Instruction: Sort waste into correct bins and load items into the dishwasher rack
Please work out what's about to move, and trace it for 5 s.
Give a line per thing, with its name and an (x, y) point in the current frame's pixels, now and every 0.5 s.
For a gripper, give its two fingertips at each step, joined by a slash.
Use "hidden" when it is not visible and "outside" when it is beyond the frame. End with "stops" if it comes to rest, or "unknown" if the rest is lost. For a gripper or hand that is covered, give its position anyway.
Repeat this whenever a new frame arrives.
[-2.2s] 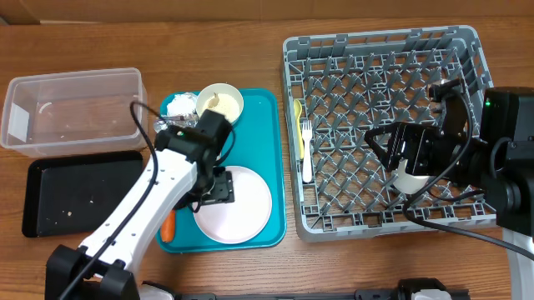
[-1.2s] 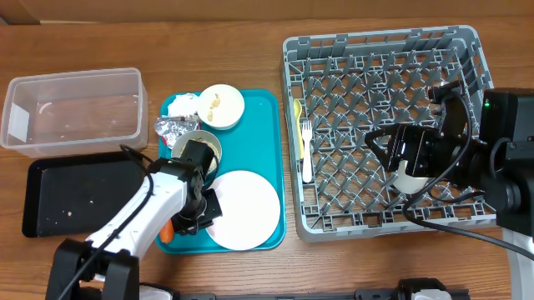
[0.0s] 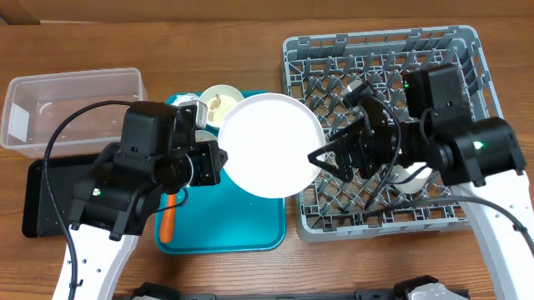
pink plate: (271, 145) (284, 141) (328, 122) (423, 89) (441, 90) (433, 96) (429, 101) stops
robot's left gripper: (225, 156)/(225, 156) (231, 152)/(231, 152) (200, 168)/(231, 166) (190, 176)/(223, 174) (191, 174)/(223, 173) (190, 171)/(224, 170) (174, 168)/(217, 165) (183, 159)/(217, 158) (185, 170)/(214, 168) (166, 200)/(201, 189) (152, 204)/(184, 192)
robot's right gripper: (310, 159)/(330, 141) (313, 140)/(314, 139) (364, 125)/(367, 125) (453, 105)/(456, 106) (466, 96)/(469, 96) (449, 101)/(467, 102) (433, 91)/(478, 100) (390, 126)/(419, 125) (388, 132)/(414, 135) (390, 136)/(418, 140) (390, 135)/(418, 140)

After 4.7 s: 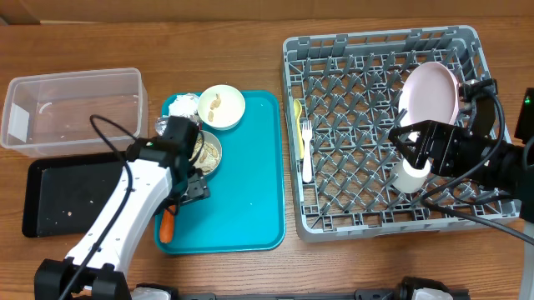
orange carrot: (168, 217) (173, 221) (178, 225) (157, 218) (119, 203) (108, 203) (112, 198) (110, 195) stops
robot's left gripper: (161, 206)/(195, 195) (157, 210)/(188, 200) (175, 210)/(188, 208) (165, 203)/(173, 200) (111, 191)/(119, 185) (98, 209)/(103, 199) (93, 215)/(105, 187) (168, 152)/(196, 150) (208, 146)/(229, 151) (216, 159)/(227, 161) (218, 162)/(219, 162)

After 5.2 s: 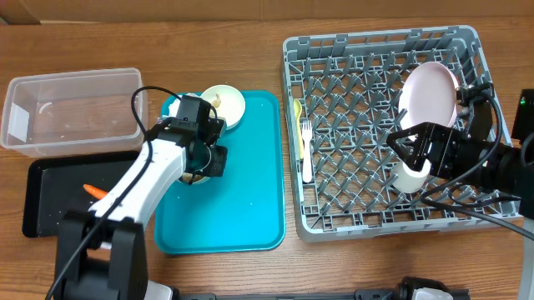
grey-white bowl: (193, 160) (159, 179) (102, 185) (78, 174) (67, 180) (56, 190) (79, 174) (84, 173) (90, 170) (117, 152) (202, 109)
robot's left gripper: (215, 166)/(215, 166) (196, 170)/(196, 170) (111, 172)/(111, 172) (79, 162)/(79, 161) (60, 185)/(60, 185) (54, 190)/(54, 190) (81, 175)/(81, 175) (84, 174)/(84, 174) (90, 173)/(91, 173) (121, 160)/(121, 160) (226, 122)/(227, 123)

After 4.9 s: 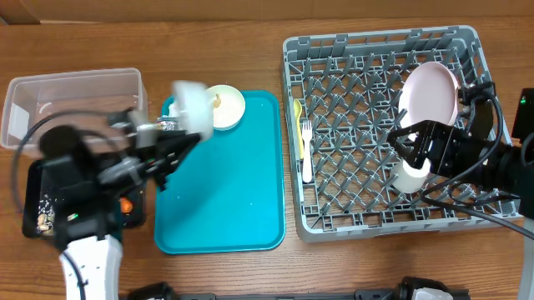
grey-white bowl: (193, 110) (239, 106) (285, 102) (330, 98) (322, 104) (315, 109) (310, 111) stops
robot's left gripper: (204, 132)/(204, 132) (287, 86)/(288, 86) (317, 94)/(317, 95) (332, 101)/(332, 101) (319, 99)/(323, 101) (307, 105)/(315, 104) (267, 139)/(291, 124) (216, 112)/(253, 116) (224, 106)/(248, 109) (232, 113)/(247, 115) (243, 121)/(247, 122)
robot's right gripper: (389, 137)/(419, 146) (400, 127)/(432, 138) (401, 127)/(433, 139) (400, 130)/(433, 142) (403, 131)/(437, 143) (403, 134)/(436, 146) stops

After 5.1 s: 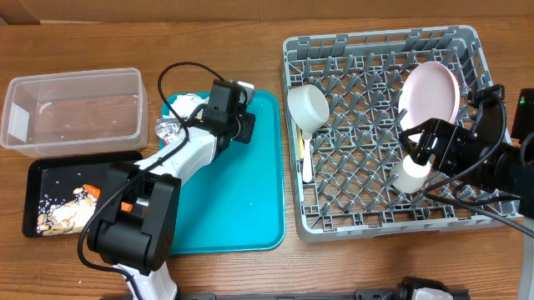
cream-white bowl: (221, 116) (211, 133) (192, 164) (128, 179) (83, 182) (68, 182) (61, 185) (57, 187) (64, 186) (73, 185) (67, 192)
robot's left gripper: (243, 119)/(244, 119) (234, 134)/(234, 134) (216, 155)/(216, 155) (142, 165)/(142, 165) (82, 167)/(83, 166) (62, 168)/(62, 168) (55, 180)/(55, 180) (56, 183)/(57, 182) (63, 182)/(63, 182) (72, 182)/(72, 181) (73, 182)/(73, 182)

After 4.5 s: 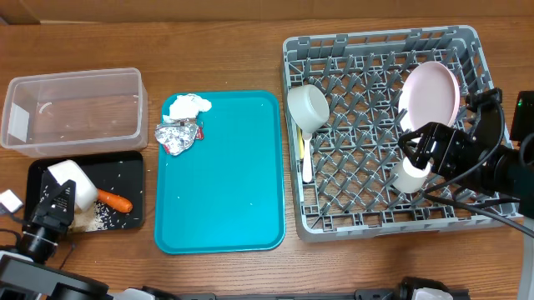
cream-white bowl: (73, 185) (67, 192) (61, 199) (58, 202) (67, 191) (75, 179) (79, 174) (77, 171) (81, 168) (87, 167) (86, 148)
robot's left gripper: (72, 182)/(72, 181) (73, 182)/(73, 182) (51, 200)/(51, 200) (56, 198)/(56, 198) (67, 187)/(67, 187) (76, 178)/(76, 178) (79, 173)/(79, 173) (78, 169)/(78, 169) (83, 165)/(83, 165) (87, 164)/(87, 164) (90, 155)/(90, 155)

